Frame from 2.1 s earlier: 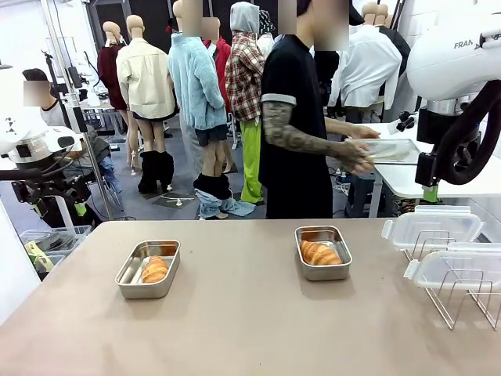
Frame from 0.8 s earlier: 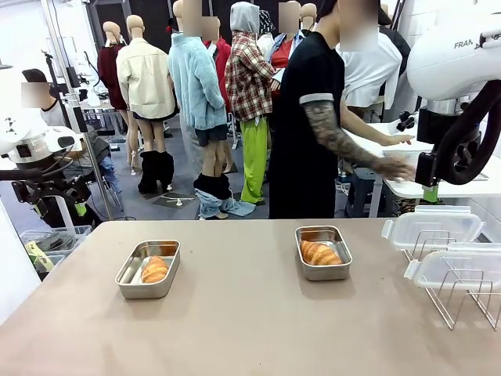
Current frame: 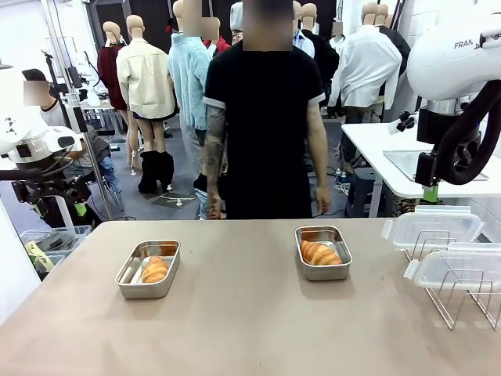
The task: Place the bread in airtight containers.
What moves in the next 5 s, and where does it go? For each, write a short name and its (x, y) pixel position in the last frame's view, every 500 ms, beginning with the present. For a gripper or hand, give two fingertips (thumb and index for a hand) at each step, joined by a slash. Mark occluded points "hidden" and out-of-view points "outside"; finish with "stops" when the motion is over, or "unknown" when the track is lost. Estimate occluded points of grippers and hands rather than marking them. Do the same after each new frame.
hand on the right: (319, 208)/(324, 213) (300, 213)/(304, 218) (296, 214)/(301, 219) (300, 214)/(305, 219) (305, 214)/(309, 220) stops
robot's right gripper: (460, 183)/(431, 200) (460, 183)/(431, 200) (460, 183)/(431, 200) (461, 192)/(442, 211) (470, 219)/(496, 238) (458, 229)/(480, 252) (452, 238)/(465, 264) (443, 241)/(458, 267) (450, 252)/(456, 263) (451, 255)/(453, 258) (452, 256)/(453, 259)

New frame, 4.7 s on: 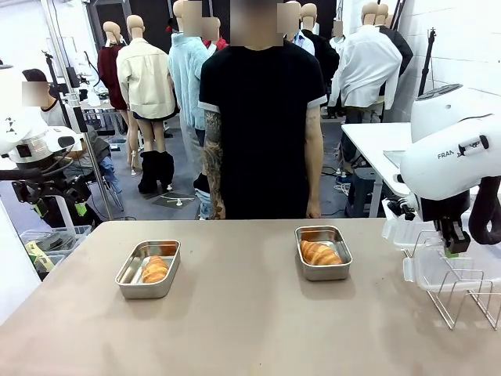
clear plastic lid: (460, 266) (459, 266) (457, 251) (435, 203) (371, 154) (334, 150) (333, 144) (309, 149) (284, 153) (259, 157) (227, 169)
hand on the left: (225, 216)/(220, 225) (224, 217)/(219, 225) (223, 217)/(219, 225) (230, 212)/(228, 220) (269, 181)/(276, 197) (299, 155)/(314, 177) (301, 157)/(317, 160) (281, 157)/(291, 163) (261, 157)/(265, 166) (241, 157)/(239, 168) (209, 167)/(222, 174)
hand on the right: (307, 215)/(311, 221) (306, 215)/(310, 222) (305, 215)/(310, 222) (308, 215)/(314, 221) (323, 198)/(329, 207) (335, 168)/(337, 182) (344, 154)/(337, 167) (324, 152)/(319, 163) (303, 149)/(301, 160) (282, 146)/(283, 157) (252, 158)/(248, 171)
robot's right gripper: (451, 255)/(453, 258) (452, 256)/(453, 259) (451, 243)/(453, 246) (425, 184)/(426, 188) (359, 141)/(361, 144) (324, 142)/(325, 144) (326, 138)/(327, 140) (333, 132)/(336, 142) (380, 126)/(385, 151) (443, 148)/(451, 169) (448, 157)/(463, 177)

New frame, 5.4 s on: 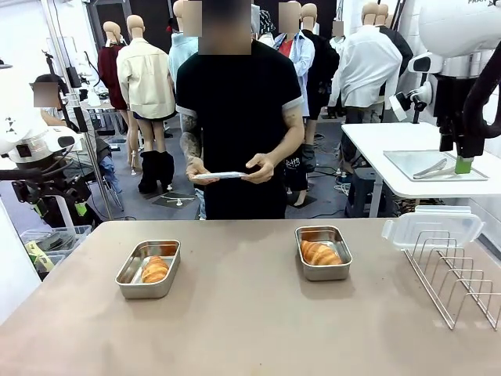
clear plastic lid: (222, 175) (193, 191) (161, 240) (149, 260) stops
hand on the left: (208, 173)/(217, 179) (181, 189)/(166, 197) (146, 234)/(127, 240) (133, 252)/(114, 260) (135, 253)/(117, 263) (159, 229)/(149, 247) (168, 227)/(162, 240) (199, 212)/(193, 217) (209, 216)/(204, 222) stops
hand on the right: (247, 165)/(242, 178) (214, 186)/(214, 195) (183, 231)/(194, 242) (170, 250)/(184, 265) (170, 252)/(181, 271) (149, 254)/(143, 277) (155, 260)/(149, 274) (217, 204)/(214, 210) (264, 211)/(265, 218) (292, 215)/(297, 222) (294, 214)/(299, 221)

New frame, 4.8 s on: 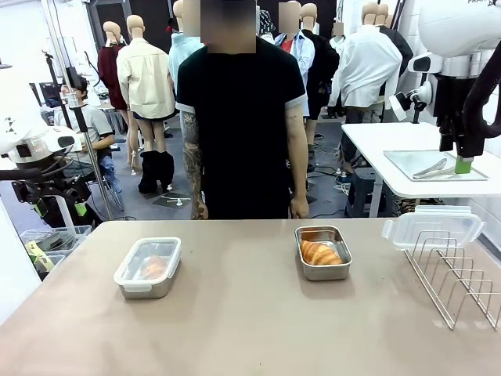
clear plastic lid: (434, 230) (434, 230) (434, 230) (434, 230) (434, 230) (433, 227) (431, 224) (429, 222) (424, 205) (413, 164) (403, 123)
hand on the left: (207, 217)/(202, 226) (214, 218)/(209, 226) (226, 218)/(222, 226) (231, 218)/(225, 226) (232, 218)/(227, 226) (232, 218)/(227, 226) (231, 218)/(226, 226) (231, 218)/(225, 226) (231, 218)/(226, 225) (234, 217)/(229, 225) (237, 217)/(231, 224)
hand on the right: (292, 214)/(297, 220) (296, 215)/(301, 223) (305, 215)/(310, 222) (310, 215)/(315, 222) stops
robot's right gripper: (447, 152)/(461, 173) (447, 152)/(461, 173) (440, 162)/(447, 182) (424, 191)/(431, 208) (422, 199)/(428, 215) (419, 207)/(425, 222) (420, 208)/(425, 218) (421, 213)/(422, 216) (419, 213)/(420, 214) (419, 196)/(420, 198) (399, 118)/(401, 121)

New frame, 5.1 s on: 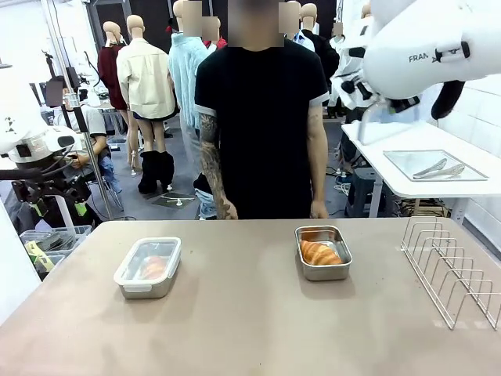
clear plastic lid: (401, 115) (362, 128) (338, 134) (340, 131) (332, 136) (310, 149) (290, 160) (276, 165) (275, 175) (293, 191) (304, 210)
hand on the left: (237, 217)/(232, 224) (278, 174)/(289, 182) (304, 150)/(324, 155) (306, 150)/(324, 150) (302, 151)/(317, 152) (289, 153)/(298, 159) (274, 157)/(281, 167) (255, 163)/(267, 174) (252, 173)/(261, 183) (269, 190)/(267, 198) (281, 207)/(276, 218)
hand on the right: (312, 215)/(317, 222) (328, 171)/(327, 183) (339, 143)/(334, 158) (341, 141)/(336, 155) (337, 142)/(332, 154) (323, 149)/(319, 159) (309, 154)/(305, 164) (295, 158)/(290, 171) (293, 168)/(294, 179) (307, 185)/(321, 191) (319, 204)/(332, 210)
robot's right gripper: (389, 108)/(390, 111) (336, 126)/(337, 128) (335, 123)/(337, 125) (334, 124)/(336, 125) (346, 110)/(354, 118) (388, 117)/(406, 135) (406, 146)/(427, 163) stops

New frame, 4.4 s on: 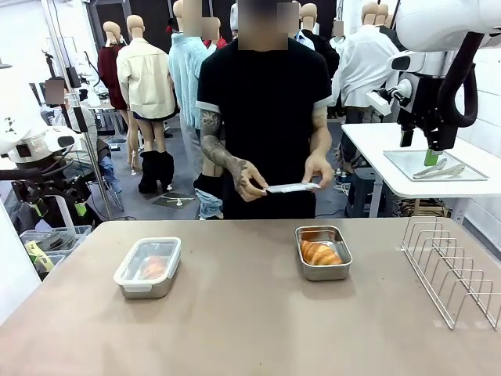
clear plastic lid: (291, 187) (302, 206) (313, 225) (323, 244) stops
hand on the left: (267, 186)/(265, 193) (278, 204)/(275, 214) (290, 221)/(284, 234) (301, 239)/(293, 255) (326, 244)/(319, 265) (341, 246)/(334, 271) (298, 229)/(293, 248) (226, 210)/(223, 218) (207, 218)/(201, 226) (211, 218)/(206, 226) (217, 218)/(212, 226)
hand on the right: (305, 182)/(319, 187) (317, 200)/(330, 206) (329, 219)/(341, 225) (341, 237)/(352, 244) (331, 228)/(338, 236) (325, 221)/(330, 230) (325, 219)/(332, 225) (315, 215)/(324, 219) (294, 215)/(300, 222) (298, 216)/(303, 223) (304, 216)/(308, 223)

